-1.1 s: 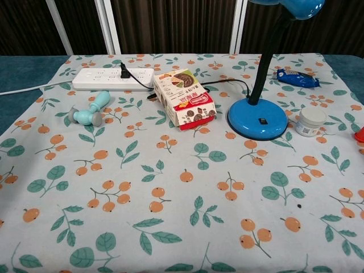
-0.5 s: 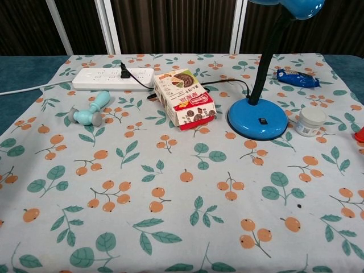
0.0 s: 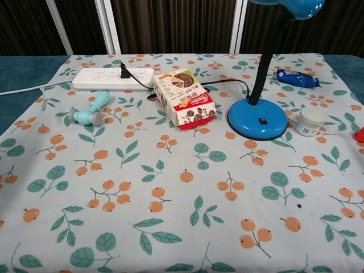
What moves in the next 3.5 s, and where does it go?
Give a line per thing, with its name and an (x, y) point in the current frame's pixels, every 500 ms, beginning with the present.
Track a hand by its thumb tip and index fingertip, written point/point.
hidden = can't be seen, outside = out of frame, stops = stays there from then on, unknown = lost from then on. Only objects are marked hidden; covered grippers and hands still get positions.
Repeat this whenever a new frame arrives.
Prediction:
five-fingered robot hand: outside outside (316, 157)/(285, 111) (292, 153)/(265, 116) (290, 156)/(263, 119) (289, 159)/(262, 121) (288, 155)/(260, 120) (323, 129)/(297, 80)

